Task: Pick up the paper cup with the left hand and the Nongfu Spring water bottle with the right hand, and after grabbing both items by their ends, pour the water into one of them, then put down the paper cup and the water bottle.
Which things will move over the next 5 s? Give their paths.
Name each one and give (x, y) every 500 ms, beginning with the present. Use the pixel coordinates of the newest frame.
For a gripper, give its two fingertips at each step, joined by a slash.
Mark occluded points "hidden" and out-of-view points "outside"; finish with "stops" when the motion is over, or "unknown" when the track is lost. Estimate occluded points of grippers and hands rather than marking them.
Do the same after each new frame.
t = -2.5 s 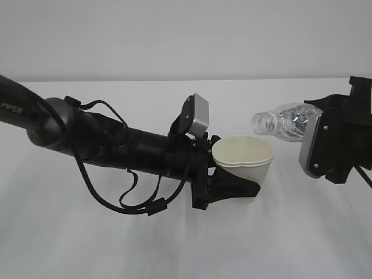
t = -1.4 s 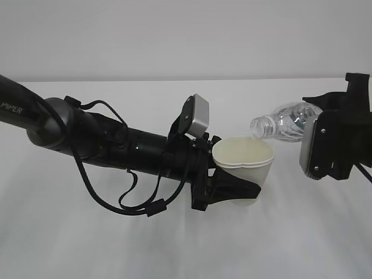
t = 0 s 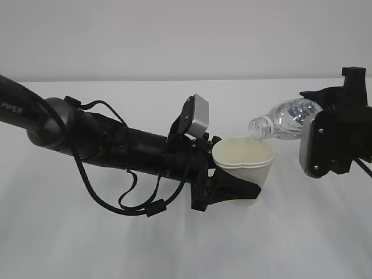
clear water bottle with green label: (300, 119) (299, 115) (299, 112) stops
robot's right gripper: (302, 120)/(304, 95) (302, 111)/(305, 86) (302, 110)/(304, 85) (301, 110)/(303, 84) (300, 110)/(303, 85) (301, 105)/(303, 80) stops

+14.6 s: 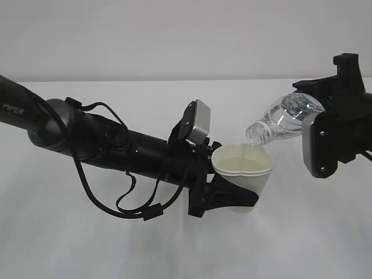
clear water bottle with green label: (296, 115) (296, 111) (295, 105) (297, 89) (299, 81) (303, 71) (314, 55) (323, 60) (335, 66) (324, 96) (315, 114)
robot's right gripper: (298, 109)/(297, 86) (297, 110)/(298, 86) (295, 109)/(300, 85) (291, 103)/(301, 79) (289, 92)/(303, 69) (281, 90)/(298, 70) (290, 72)/(312, 58) (294, 77)/(316, 69) (307, 81)/(329, 77) (298, 110)/(319, 107) (292, 130)/(311, 127)

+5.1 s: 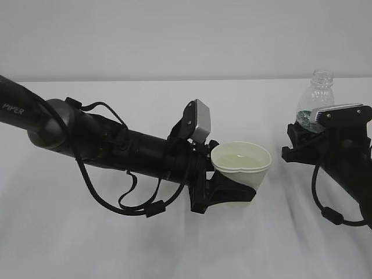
white paper cup: (241, 173) (241, 172) (240, 172) (240, 171) (240, 171) (240, 171) (240, 171) (240, 171) (241, 163) (235, 151) (212, 135)
clear water bottle with green label: (313, 116) (305, 117) (300, 119) (300, 121) (299, 122) (297, 124) stops
robot's left gripper: (250, 173)/(255, 193) (250, 173)/(255, 193) (250, 172)/(255, 193) (250, 172)/(255, 192) (250, 172)/(255, 192) (250, 172)/(255, 192) (250, 172)/(255, 192) (250, 172)/(255, 192) (250, 168)/(256, 188) (251, 152)/(260, 169) (215, 130)/(224, 143)
robot's right gripper: (291, 130)/(310, 126) (284, 130)/(302, 127) (280, 131)/(298, 128) (279, 134)/(297, 131) (276, 135)/(294, 132) (271, 138)/(297, 134) (275, 131)/(303, 126) (286, 146)/(316, 141) (301, 147)/(333, 142) (330, 148)/(366, 143) (330, 152)/(367, 147)

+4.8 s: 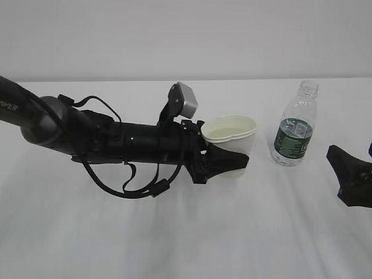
white paper cup: (230, 145) (194, 124) (175, 121) (150, 124) (128, 127) (121, 125) (117, 126) (115, 131) stops
robot's left gripper: (237, 144)/(246, 158) (204, 124)/(213, 136) (184, 120)/(194, 130) (160, 123)/(172, 131) (132, 125)/(146, 131) (127, 122)/(141, 127) (121, 124)/(136, 129) (120, 128)/(135, 133) (121, 122)/(136, 127) (121, 127)/(136, 132) (121, 128)/(136, 133)
robot's right gripper: (330, 152)/(367, 147) (330, 153)/(366, 147) (329, 153)/(365, 147) (329, 153)/(365, 147) (327, 153)/(363, 147) (327, 153)/(363, 148) (327, 154)/(362, 148) (326, 154)/(362, 148) (322, 155)/(357, 148) stops

